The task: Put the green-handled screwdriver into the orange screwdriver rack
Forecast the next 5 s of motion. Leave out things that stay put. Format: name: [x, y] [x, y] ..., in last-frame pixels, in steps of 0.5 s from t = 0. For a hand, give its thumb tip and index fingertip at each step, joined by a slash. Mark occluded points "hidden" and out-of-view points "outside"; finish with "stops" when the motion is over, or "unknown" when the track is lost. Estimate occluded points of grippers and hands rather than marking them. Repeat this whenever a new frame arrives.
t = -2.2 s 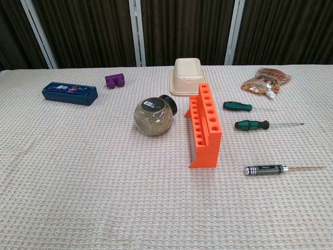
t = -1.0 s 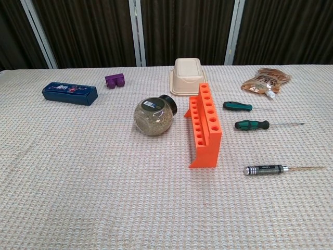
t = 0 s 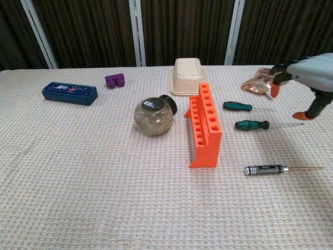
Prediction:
green and black screwdriver: [258, 125] [258, 125] [258, 125] [259, 127] [260, 128] [261, 129] [261, 129] [260, 128] [259, 128] [255, 115] [245, 88]
robot hand: [295, 116]/[274, 96] [274, 119]/[257, 104] [264, 128]/[249, 114] [263, 135]/[248, 122] [261, 136]/[248, 125] [258, 137]/[247, 126] [254, 139]/[245, 128] [252, 137]/[243, 127] [251, 137]/[242, 126] [247, 119]/[241, 106] [243, 82]/[240, 67]

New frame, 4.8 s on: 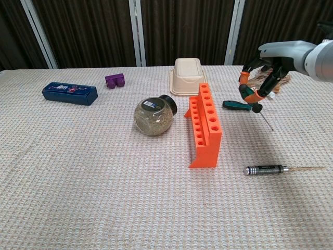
green and black screwdriver: [252, 102] [235, 67] [234, 47] [229, 42] [224, 45] [226, 45] [228, 50] [222, 66] [216, 81] [215, 90] [214, 97]
robot hand: [247, 100]/[242, 84] [238, 55]/[237, 42] [238, 33]/[235, 20] [233, 27]/[230, 14] [228, 31]/[224, 18] [229, 31]/[226, 18] [231, 36]/[227, 24] [225, 54]/[221, 41] [217, 71]/[214, 57] [216, 81]/[213, 68] [216, 89]/[213, 76]

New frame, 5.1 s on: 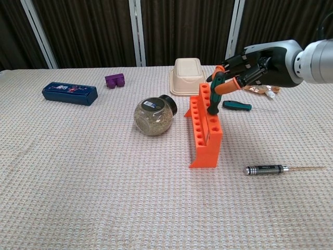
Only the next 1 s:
robot hand: [216, 90]/[213, 78] [217, 93]/[207, 77] [236, 61]/[224, 44]

